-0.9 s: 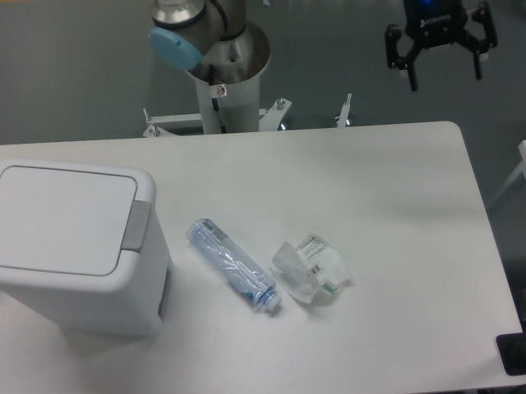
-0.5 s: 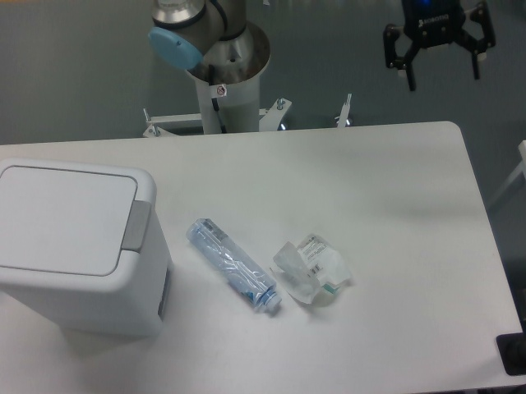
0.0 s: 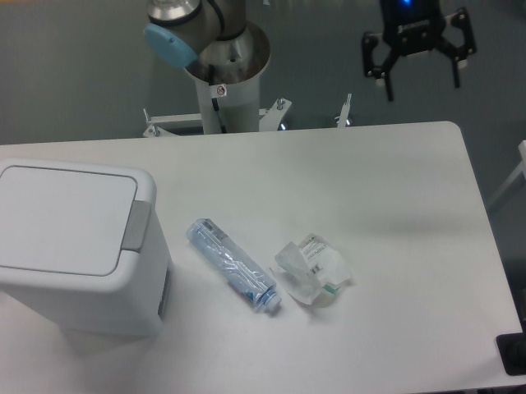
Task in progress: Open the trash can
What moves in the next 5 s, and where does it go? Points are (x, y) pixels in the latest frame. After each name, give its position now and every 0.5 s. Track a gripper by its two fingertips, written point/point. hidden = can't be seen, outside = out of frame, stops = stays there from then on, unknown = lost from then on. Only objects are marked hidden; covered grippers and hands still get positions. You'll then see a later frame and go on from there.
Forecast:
white trash can lid: (64, 220) (64, 220) (64, 220) (64, 220) (64, 220) (64, 220) (64, 220) (64, 220) (47, 206) (11, 179) (3, 190)
gripper: (458, 84)/(395, 98) (388, 118)/(325, 130) (302, 174)/(239, 177) (246, 210)/(181, 208) (215, 228)/(150, 227) (203, 230)/(140, 230) (200, 231)/(137, 231) (200, 233)/(138, 233) (200, 234)/(138, 234) (200, 231)/(136, 230) (243, 205)/(177, 207)

